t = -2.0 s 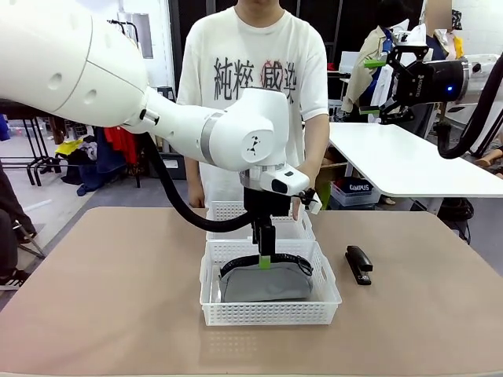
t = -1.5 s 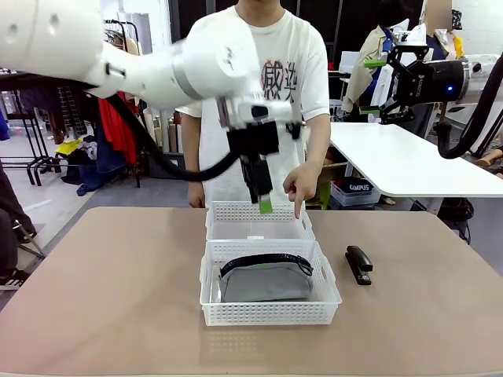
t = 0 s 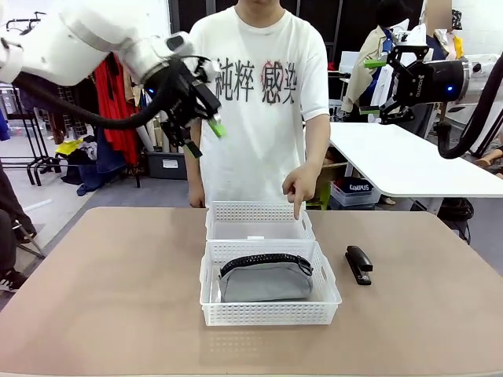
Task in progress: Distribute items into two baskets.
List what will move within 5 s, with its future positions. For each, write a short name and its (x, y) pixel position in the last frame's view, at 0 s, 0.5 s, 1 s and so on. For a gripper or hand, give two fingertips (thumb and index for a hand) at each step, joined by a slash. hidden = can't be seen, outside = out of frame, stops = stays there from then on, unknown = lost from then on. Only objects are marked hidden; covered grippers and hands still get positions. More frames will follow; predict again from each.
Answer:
hand on the right: (291, 199)/(296, 219) (292, 194)/(297, 207) (306, 207)/(310, 210) (304, 207)/(308, 214) (304, 208)/(308, 214) (303, 208)/(307, 214) (303, 208)/(307, 214) (302, 197)/(304, 207) (327, 188)/(340, 201) (338, 192)/(360, 209) (334, 197)/(358, 216)
robot's left gripper: (221, 133)/(200, 154) (173, 58)/(165, 102) (157, 66)/(151, 111) (154, 69)/(153, 112) (155, 61)/(158, 106) stops

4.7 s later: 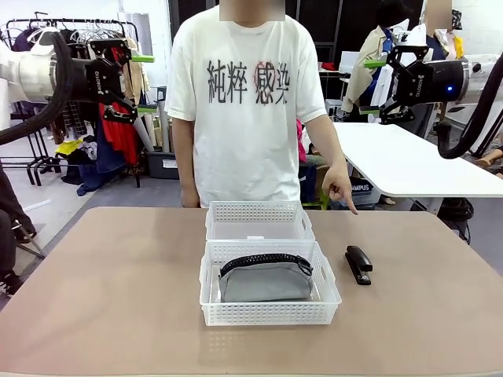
hand on the right: (333, 196)/(357, 214) (335, 199)/(359, 218) (333, 200)/(356, 220) (330, 202)/(352, 223) (326, 201)/(347, 222) (322, 199)/(343, 219) (321, 197)/(342, 217) (322, 197)/(343, 217) (321, 198)/(341, 218) stops
robot's right gripper: (360, 109)/(363, 66) (360, 109)/(363, 66) (360, 116)/(361, 75) (363, 144)/(347, 116) (375, 157)/(348, 143) (395, 166)/(364, 162) (406, 174)/(373, 174) (404, 191)/(371, 192) (399, 225)/(367, 226) (389, 242)/(357, 241) (385, 255)/(352, 253)

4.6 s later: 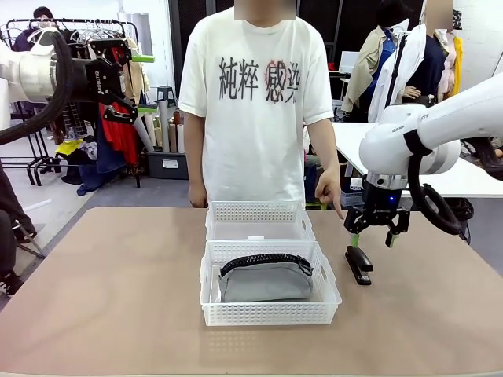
black stapler: (359, 265) (359, 265) (359, 265) (360, 265) (362, 263) (361, 246) (361, 202) (354, 163) (357, 131) (360, 118) (359, 120)
hand on the right: (322, 199)/(343, 219) (321, 200)/(341, 220) (320, 201)/(339, 222) (319, 202)/(337, 223) (319, 202)/(339, 223) (319, 202)/(338, 223) (320, 201)/(340, 221) (316, 200)/(332, 216) (304, 206)/(307, 211) (304, 207)/(307, 214) (301, 195)/(305, 203)
robot's right gripper: (387, 246)/(355, 244) (384, 256)/(351, 254) (383, 263)/(350, 260) (376, 267)/(355, 266) (371, 267)/(360, 267) (371, 250)/(359, 249) (371, 205)/(358, 205) (365, 160)/(353, 158) (370, 129)/(357, 127) (373, 118)/(360, 116) (372, 120)/(359, 118)

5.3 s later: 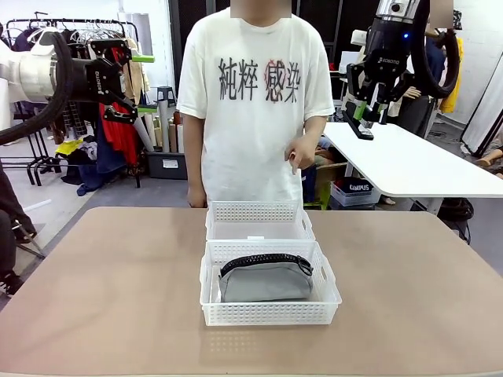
black stapler: (359, 120) (359, 120) (359, 120) (359, 120) (354, 125) (343, 138) (325, 152) (299, 167) (284, 175) (282, 178) (279, 192)
hand on the right: (291, 159)/(294, 174) (284, 169)/(292, 187) (283, 170)/(290, 188) (283, 170)/(288, 188) (281, 170)/(286, 188) (281, 170)/(285, 188) (281, 170)/(284, 188) (281, 170)/(284, 188) (281, 170)/(284, 188) stops
robot's right gripper: (372, 120)/(359, 118) (372, 120)/(359, 118) (372, 120)/(359, 118) (372, 120)/(359, 118) (372, 121)/(359, 119) (360, 135)/(348, 134) (337, 150)/(328, 152) (312, 168)/(307, 171) (294, 172)/(291, 176) (295, 173)/(291, 177) (290, 194)/(288, 199)

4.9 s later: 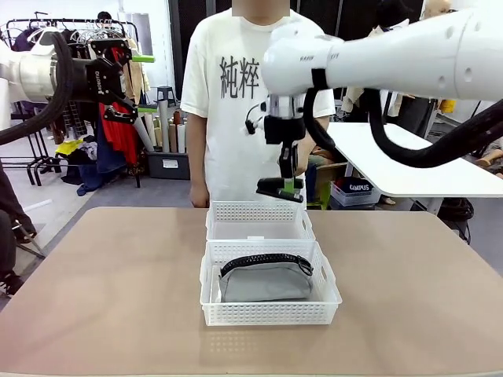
black stapler: (280, 188) (274, 205) (269, 222) (266, 228) stops
robot's right gripper: (291, 187)/(289, 191) (286, 207)/(285, 212) (278, 217)/(277, 223) (273, 228)/(273, 233) (273, 227)/(273, 233) (273, 227)/(273, 232) (272, 223)/(272, 234) (268, 212)/(268, 226) (264, 202)/(263, 216) (265, 206)/(263, 219) (265, 175)/(259, 183)

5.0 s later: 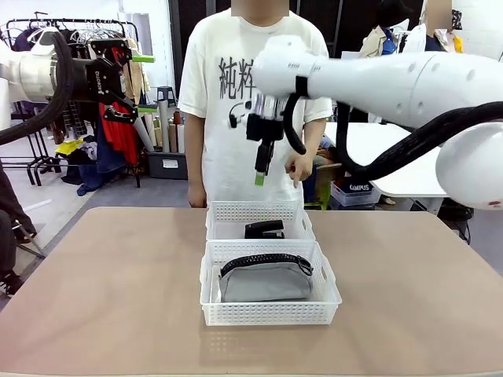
hand on the right: (290, 174)/(296, 188) (303, 205)/(307, 211) (302, 208)/(306, 215) stops
robot's right gripper: (265, 175)/(259, 183) (283, 147)/(269, 143) (314, 126)/(298, 111) (316, 129)/(299, 114) (317, 127)/(301, 112) (328, 94)/(313, 65) (356, 84)/(345, 50) (366, 99)/(362, 62) (372, 101)/(374, 61) (374, 115)/(376, 75) (374, 116)/(376, 76)

